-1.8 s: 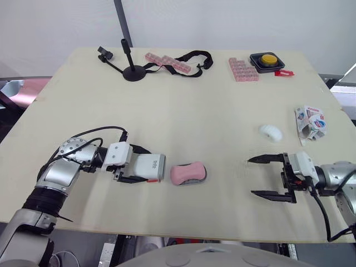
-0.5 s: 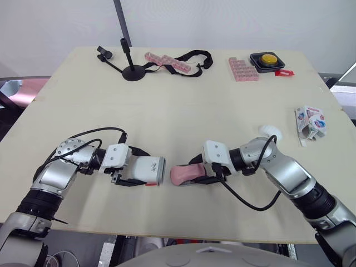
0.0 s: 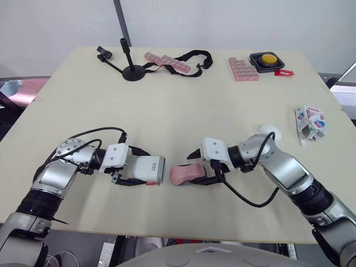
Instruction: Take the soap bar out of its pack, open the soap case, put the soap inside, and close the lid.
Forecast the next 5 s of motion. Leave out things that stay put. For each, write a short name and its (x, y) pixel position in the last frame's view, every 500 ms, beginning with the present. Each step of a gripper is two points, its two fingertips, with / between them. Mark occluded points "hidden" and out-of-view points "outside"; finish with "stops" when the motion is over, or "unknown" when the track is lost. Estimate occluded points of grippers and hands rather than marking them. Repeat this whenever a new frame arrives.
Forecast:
white soap case body: (149, 170) (149, 171) (150, 171) (150, 170) (155, 163) (166, 156) (170, 157) (173, 157) (173, 156) stops
pink soap bar: (188, 172) (188, 173) (188, 172) (189, 167) (196, 156) (190, 156) (186, 156) (183, 157) (177, 156) stops
gray soap tray insert: (189, 175) (189, 175) (188, 174) (190, 169) (196, 158) (192, 157) (188, 157) (184, 158) (179, 156) stops
left gripper: (151, 157)/(147, 182) (152, 158)/(147, 184) (152, 159)/(148, 185) (153, 158)/(149, 184) (157, 150)/(155, 176) (166, 144)/(167, 169) (171, 145)/(171, 170) (174, 145)/(174, 170) (174, 143)/(174, 168) stops
right gripper: (186, 159)/(189, 181) (187, 161)/(191, 189) (187, 160)/(189, 185) (190, 158)/(190, 178) (196, 148)/(197, 167) (194, 147)/(194, 167) (191, 147)/(192, 167) (192, 144)/(193, 170) (207, 144)/(205, 162) (201, 157)/(201, 160) (195, 156)/(195, 158)

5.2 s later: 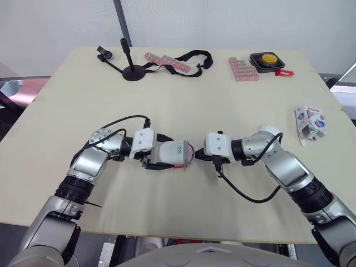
white soap case body: (174, 154) (174, 153) (175, 152) (178, 151) (184, 149) (188, 148) (189, 148) (188, 148) (188, 148) (189, 151) (198, 143)
pink soap bar: (178, 153) (179, 152) (180, 152) (183, 151) (189, 149) (192, 148) (193, 148) (192, 148) (192, 148) (193, 150) (203, 141)
gray soap tray insert: (179, 154) (180, 153) (181, 153) (184, 151) (190, 149) (193, 149) (194, 149) (193, 149) (193, 149) (194, 151) (203, 142)
white soap case lid: (271, 133) (271, 133) (271, 133) (272, 134) (275, 136) (277, 137) (278, 137) (278, 137) (278, 137) (278, 137) hidden
left gripper: (175, 141)/(175, 166) (175, 141)/(176, 165) (176, 140)/(177, 164) (179, 138)/(180, 163) (185, 136)/(186, 161) (189, 135)/(189, 161) (191, 136)/(191, 162) (190, 135)/(190, 162) (189, 135)/(190, 161) (190, 135)/(191, 163) (181, 125)/(184, 149)
right gripper: (194, 155)/(195, 157) (213, 157)/(213, 159) (231, 159)/(231, 161) (232, 163)/(230, 171) (210, 163)/(209, 169) (197, 158)/(195, 157) (195, 154)/(192, 151) (194, 154)/(192, 151) (194, 154)/(192, 152) (195, 155)/(192, 155) (203, 141)/(201, 148)

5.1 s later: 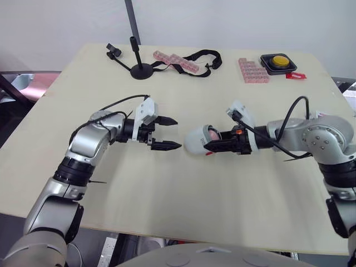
white soap case body: (201, 140) (215, 150) (212, 149) (212, 149) (211, 150) (211, 150) (211, 150) (211, 150) (211, 150) (212, 149) (210, 147)
pink soap bar: (205, 139) (217, 149) (216, 147) (215, 148) (215, 149) (215, 149) (215, 149) (215, 149) (215, 149) (215, 149) (211, 145)
gray soap tray insert: (206, 139) (217, 149) (216, 147) (215, 148) (215, 149) (215, 149) (215, 149) (215, 149) (215, 149) (215, 148) (211, 144)
left gripper: (178, 123)/(182, 145) (202, 134)/(206, 159) (210, 131)/(215, 157) (213, 133)/(217, 159) (214, 134)/(217, 160) (215, 135)/(217, 161) (215, 136)/(216, 161) (215, 138)/(216, 159) (215, 140)/(216, 157) (212, 140)/(214, 157) (206, 136)/(211, 154)
right gripper: (205, 137)/(203, 146) (216, 141)/(217, 159) (215, 140)/(217, 157) (215, 140)/(217, 158) (215, 141)/(217, 159) (215, 141)/(217, 159) (215, 140)/(217, 159) (214, 138)/(217, 160) (214, 137)/(217, 162) (217, 137)/(216, 162) (249, 141)/(243, 164)

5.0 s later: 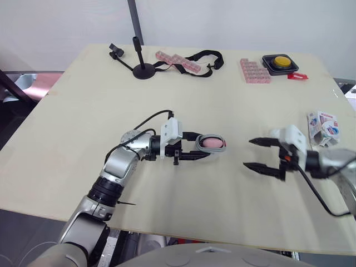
white soap case body: (210, 147) (206, 156) (203, 166) (202, 167) (205, 167) (205, 166) (205, 166) (205, 166) (205, 164) (208, 160) (209, 160)
pink soap bar: (211, 145) (208, 154) (204, 163) (204, 165) (206, 164) (206, 164) (206, 164) (206, 163) (207, 161) (210, 157) hidden
gray soap tray insert: (211, 144) (207, 153) (204, 162) (203, 164) (205, 163) (206, 163) (206, 163) (206, 162) (206, 160) (209, 156) hidden
white soap case lid: (282, 139) (278, 136) (273, 134) (273, 134) (276, 135) (276, 135) (275, 134) (262, 131) (241, 131) (218, 150) (213, 152)
left gripper: (206, 136)/(211, 154) (203, 145)/(207, 163) (200, 154)/(202, 173) (200, 156)/(201, 175) (202, 155)/(203, 173) (202, 155)/(204, 173) (202, 155)/(204, 173) (202, 154)/(204, 172) (202, 152)/(205, 170) (205, 149)/(209, 166) (205, 149)/(210, 166)
right gripper: (249, 141)/(243, 164) (257, 148)/(248, 168) (265, 154)/(254, 172) (276, 133)/(263, 150) (280, 122)/(267, 136) (280, 124)/(267, 137) (278, 127)/(267, 138) (264, 123)/(255, 135) (239, 121)/(234, 138) (214, 139)/(212, 158) (210, 141)/(208, 160)

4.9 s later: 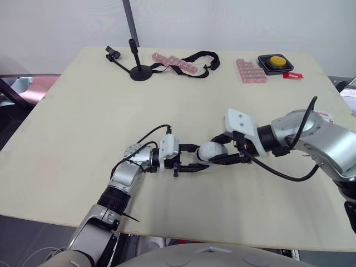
right gripper: (210, 141)/(208, 160) (208, 142)/(206, 161) (206, 143)/(205, 162) (207, 143)/(205, 163) (206, 143)/(204, 163) (206, 143)/(204, 163) (206, 144)/(204, 166) (205, 145)/(205, 171) (205, 143)/(205, 170) (205, 140)/(205, 167) (203, 138)/(204, 164)

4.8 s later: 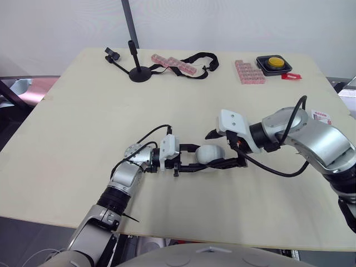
right gripper: (205, 139)/(205, 165) (202, 137)/(202, 163) (200, 135)/(200, 162) (203, 129)/(201, 155) (227, 116)/(223, 132) (252, 143)/(251, 145) (238, 134)/(237, 136) (206, 139)/(206, 141) (207, 145)/(206, 147) stops

